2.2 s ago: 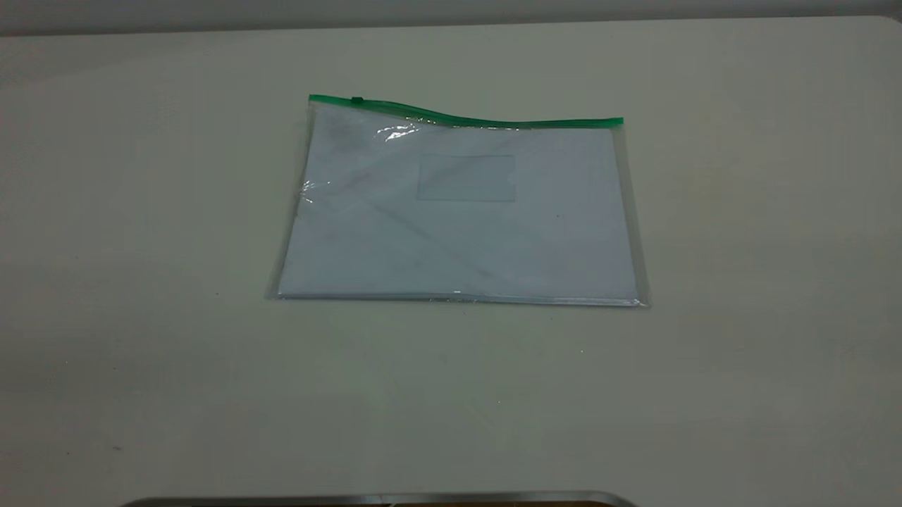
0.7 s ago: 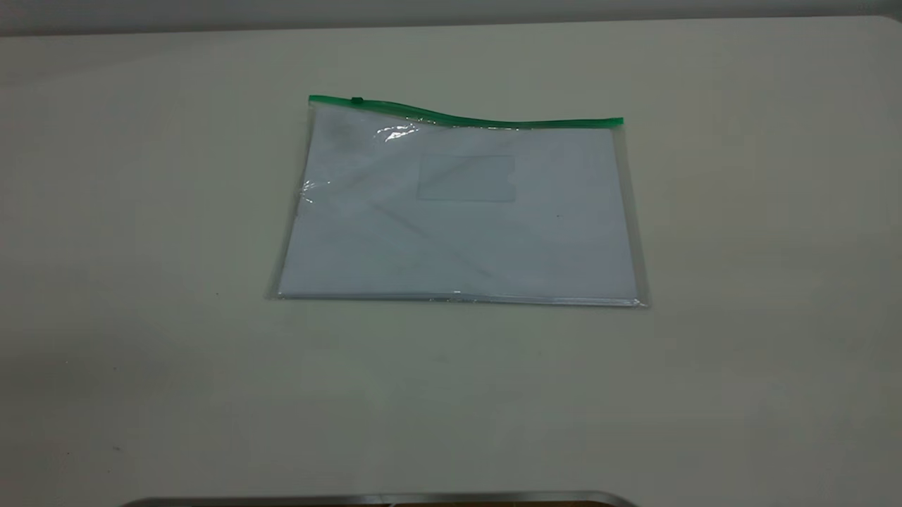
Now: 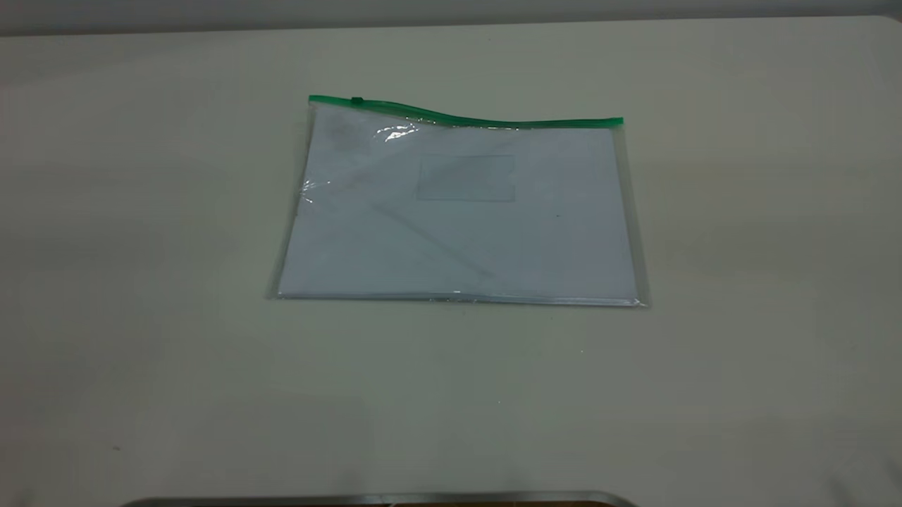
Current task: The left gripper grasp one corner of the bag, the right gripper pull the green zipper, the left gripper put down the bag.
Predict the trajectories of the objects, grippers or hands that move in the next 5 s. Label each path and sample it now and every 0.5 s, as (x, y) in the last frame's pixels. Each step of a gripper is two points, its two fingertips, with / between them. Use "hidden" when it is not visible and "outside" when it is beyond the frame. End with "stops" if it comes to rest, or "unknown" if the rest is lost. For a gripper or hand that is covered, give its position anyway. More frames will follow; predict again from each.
clear document bag with green zipper: (461, 210) (461, 210) (461, 210) (461, 210) (461, 210) (461, 209) (462, 208) (465, 218) (473, 225) (484, 221) (486, 221)
robot's left gripper: outside outside (52, 56)/(110, 51) (245, 91)/(275, 81) (291, 127)/(321, 117) (325, 140)/(353, 127) (348, 139)/(352, 137) (355, 155)/(356, 154) (364, 137)/(365, 139) (388, 126)/(389, 129) (390, 125)/(390, 128)
robot's right gripper: outside outside outside (509, 21)/(543, 23) (504, 18)/(539, 20) (508, 21)/(543, 22) (507, 10)/(544, 15) (442, 22)/(467, 22) (416, 48)/(433, 43) (384, 63)/(401, 56) (394, 97)/(413, 89)

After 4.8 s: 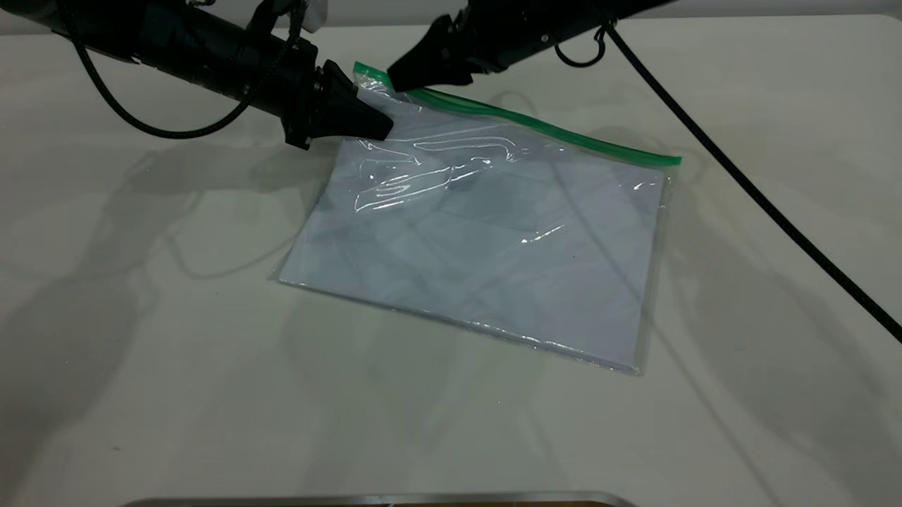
clear document bag with green zipper: (486, 221) (486, 221) (486, 221) (477, 221) (443, 211) (428, 192) (424, 175) (420, 161) (420, 164) (429, 192) (441, 210)
robot's left gripper: (389, 126)/(389, 128) (390, 125)/(390, 128) (390, 125)/(390, 128) (383, 111)/(383, 114) (370, 82)/(370, 84) (361, 60)/(361, 62) (343, 49)/(343, 51) (334, 43)/(334, 45) (329, 42)/(329, 44) (343, 82)/(348, 79) outside
robot's right gripper: (391, 82)/(410, 73) (391, 92)/(407, 87) (397, 91)/(400, 90) (411, 84)/(413, 83) (428, 74)/(429, 73) (440, 75)/(441, 75) (492, 101)/(494, 100) (582, 119)/(584, 118) (600, 116)/(603, 114) outside outside

